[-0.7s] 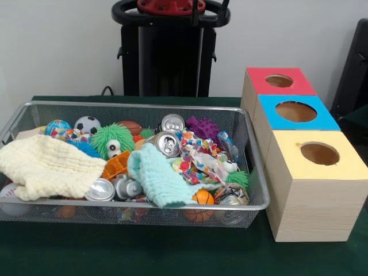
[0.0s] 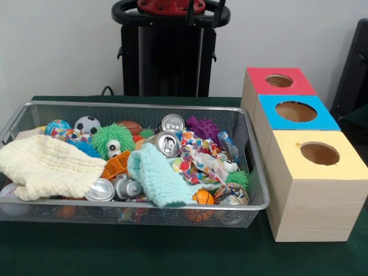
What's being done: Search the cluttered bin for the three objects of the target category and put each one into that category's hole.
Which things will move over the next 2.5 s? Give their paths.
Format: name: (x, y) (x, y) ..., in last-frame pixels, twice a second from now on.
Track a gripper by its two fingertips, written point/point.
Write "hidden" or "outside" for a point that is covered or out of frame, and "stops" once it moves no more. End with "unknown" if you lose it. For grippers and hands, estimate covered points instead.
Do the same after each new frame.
gripper: (210, 26)/(191, 25) (208, 29)/(188, 27) (203, 29)/(184, 26) (208, 26)/(189, 24) (220, 23)/(201, 20) (241, 24)/(223, 23)

